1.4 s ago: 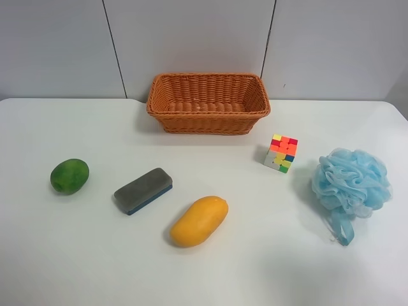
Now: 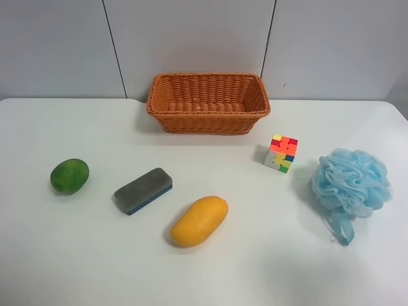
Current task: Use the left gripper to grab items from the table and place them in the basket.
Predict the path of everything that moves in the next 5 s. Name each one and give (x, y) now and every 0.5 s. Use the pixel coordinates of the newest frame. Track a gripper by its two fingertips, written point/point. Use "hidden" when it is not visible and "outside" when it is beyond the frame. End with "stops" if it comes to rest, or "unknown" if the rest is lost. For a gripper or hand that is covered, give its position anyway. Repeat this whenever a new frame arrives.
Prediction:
gray and blue board eraser: (143, 191) (143, 191) (143, 191) (143, 191) (144, 191) (147, 192) (142, 183) (153, 116) (182, 80) (201, 67) (204, 77)
black robot gripper: outside outside (99, 154)/(143, 189) (119, 175)/(157, 207) (127, 184)/(159, 211) (137, 191)/(155, 205) (135, 181)/(151, 196) (144, 114)/(162, 131) (171, 82)/(190, 96) (190, 71)/(209, 83) (195, 79)/(212, 91)

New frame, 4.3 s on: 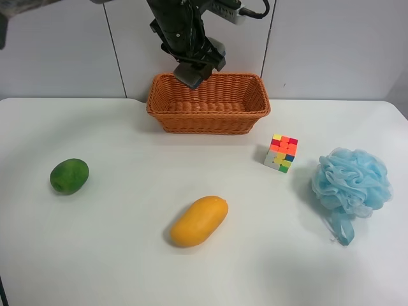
gray and blue board eraser: (200, 62) (203, 73) (206, 83) (207, 110) stops
black robot gripper: (187, 68)/(207, 80) (193, 76)/(210, 87) (198, 84)/(213, 95) (180, 81)/(218, 100) (157, 69)/(199, 86) outside outside outside outside outside outside

